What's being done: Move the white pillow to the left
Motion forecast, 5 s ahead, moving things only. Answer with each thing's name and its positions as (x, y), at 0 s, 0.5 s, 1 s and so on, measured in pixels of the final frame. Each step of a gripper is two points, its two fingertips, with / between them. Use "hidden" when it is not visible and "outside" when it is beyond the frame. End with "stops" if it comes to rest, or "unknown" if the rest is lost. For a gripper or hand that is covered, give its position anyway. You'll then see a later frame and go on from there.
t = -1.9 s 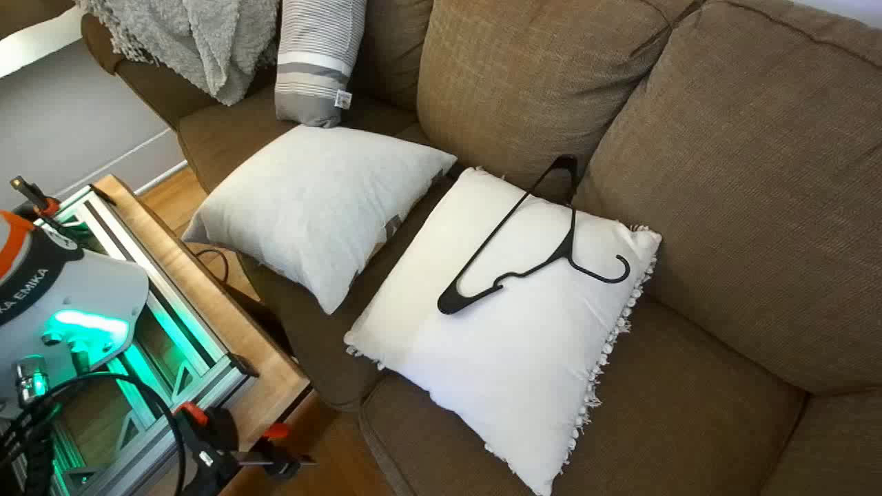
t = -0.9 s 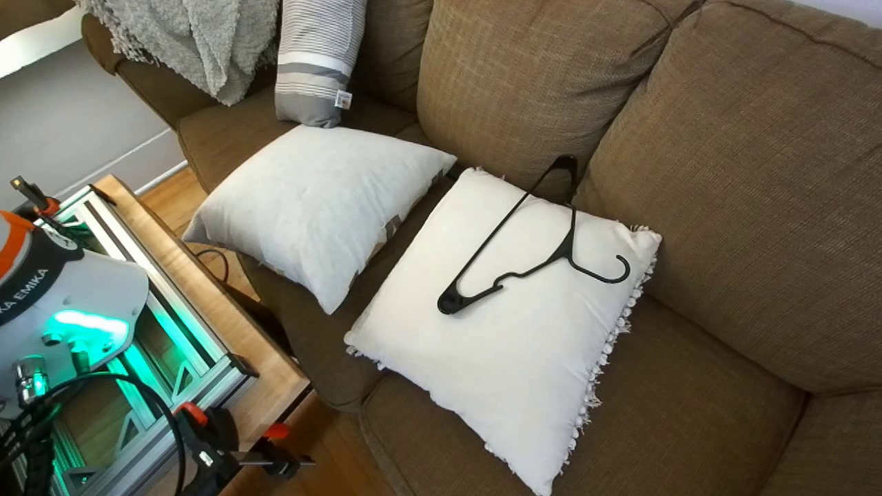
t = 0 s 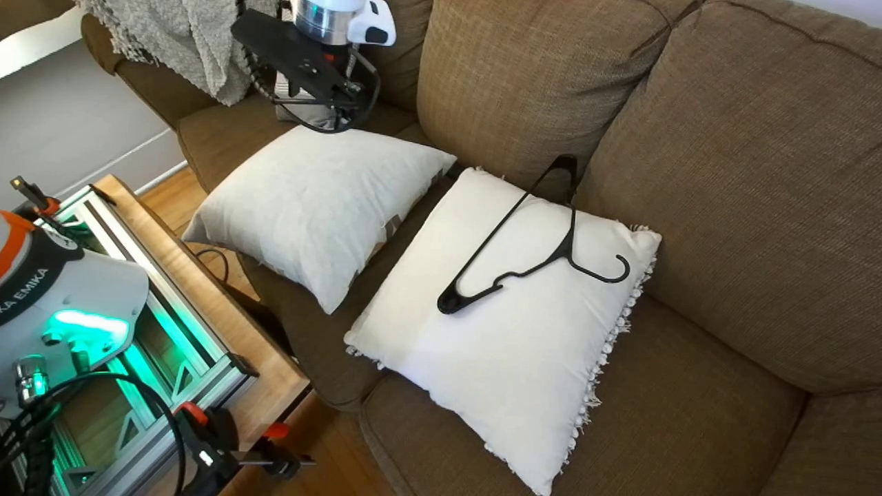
gripper: (338, 127)/(296, 97) (344, 128)/(303, 98) (368, 136)/(330, 103) (385, 155)/(352, 121) (419, 145)/(392, 110) (438, 153)/(421, 120) (433, 176)/(420, 147) (435, 183)/(424, 160) (424, 171)/(419, 162) (421, 163)/(418, 159) (422, 149)/(419, 144)

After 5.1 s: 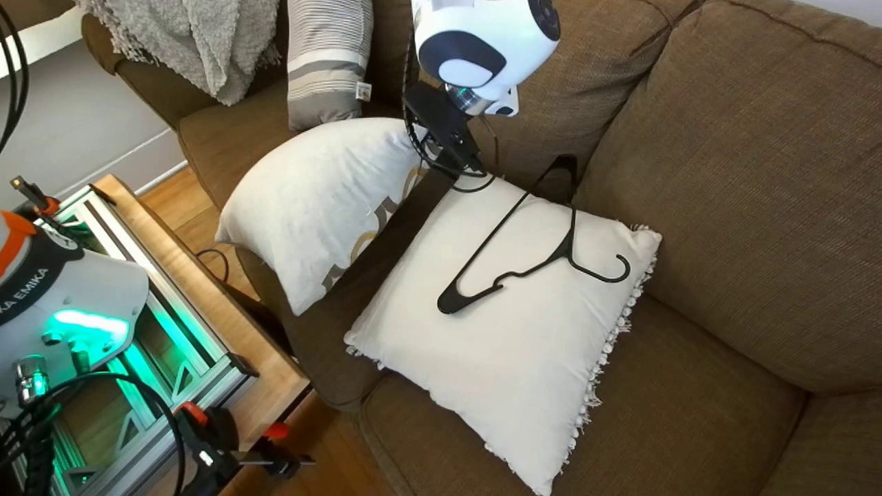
white pillow with patterned side: (320, 200) (334, 181) (336, 172) (343, 132) (403, 117) (415, 124) stops
gripper: (422, 144)/(418, 139) (409, 88)/(403, 85) (399, 73)/(393, 70) (370, 10)/(363, 9) outside outside outside outside outside (430, 5)/(399, 21) (396, 15)/(375, 25)

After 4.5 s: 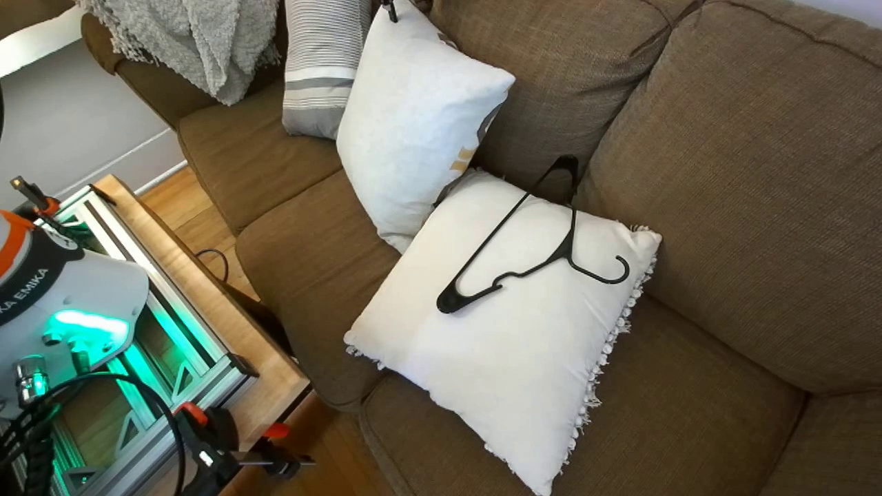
gripper: (430, 4)/(398, 20) (398, 13)/(376, 24) (385, 24)/(377, 27) (389, 19)/(385, 20) outside outside outside outside outside outside (452, 34)/(414, 42)

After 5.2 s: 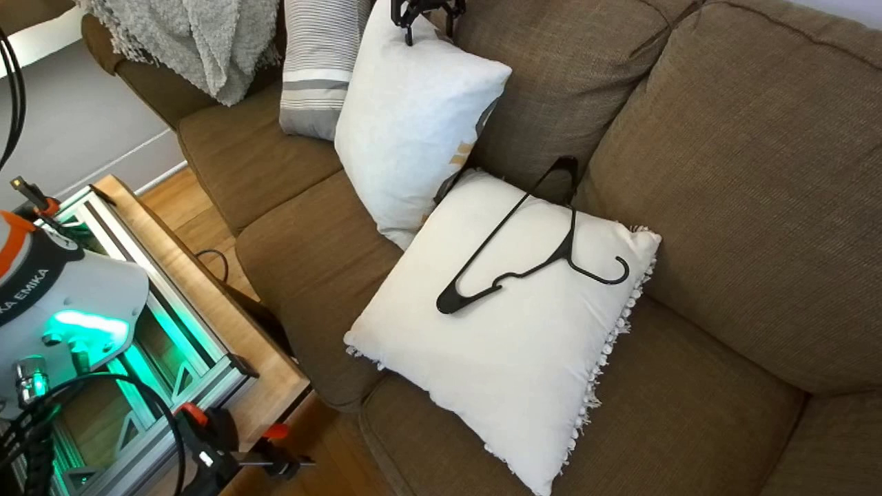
white pillow with patterned side: (413, 117) (408, 119) (404, 121) (410, 117) (418, 109) (426, 100) (431, 89) (436, 78) (436, 85) (445, 47) (465, 14)
gripper: (450, 36)/(413, 44) (418, 51)/(386, 50) (414, 43)/(403, 44) (421, 21)/(421, 21) (440, 6)/(439, 6) outside outside outside outside outside outside

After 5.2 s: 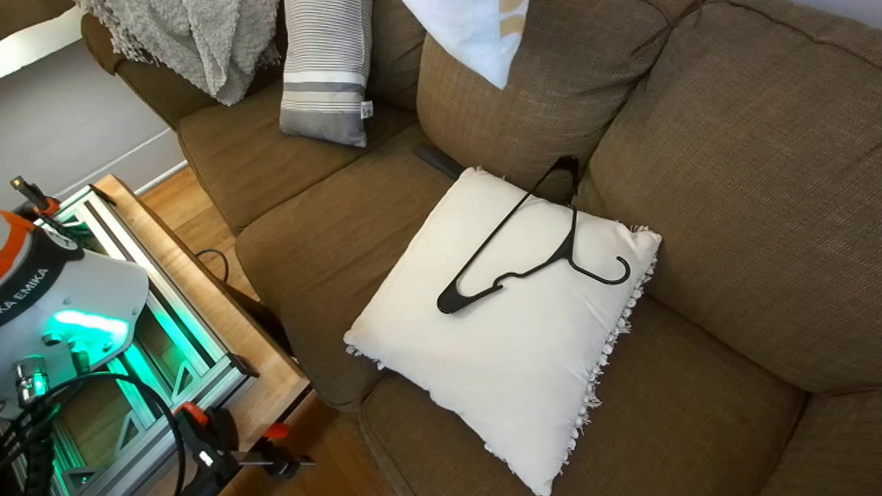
white pillow with patterned side: (470, 6) (385, 3) (382, 2) (350, 2) (382, 3) (277, 8) (233, 9) (248, 6) (252, 6) (246, 7) (191, 13)

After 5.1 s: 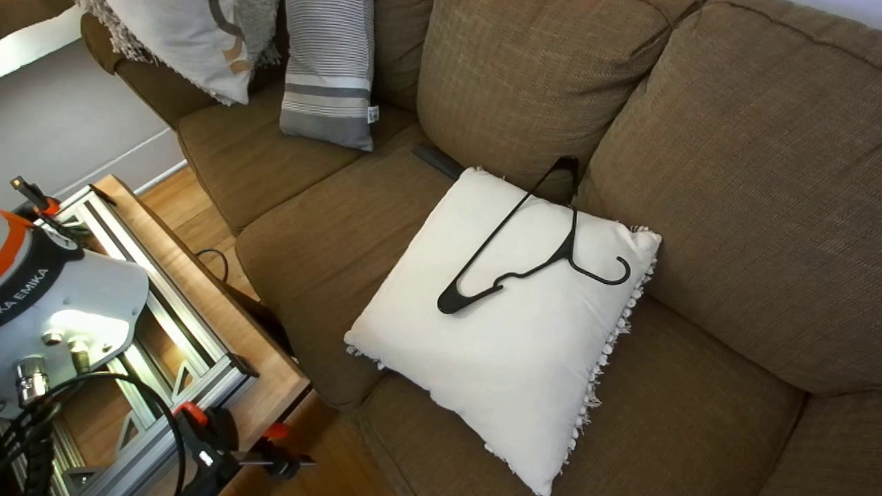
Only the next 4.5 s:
white pillow with patterned side: (182, 14) (178, 21) (205, 19) (233, 17) (234, 17) (209, 22) (135, 50) (175, 62) (214, 74) (236, 80)

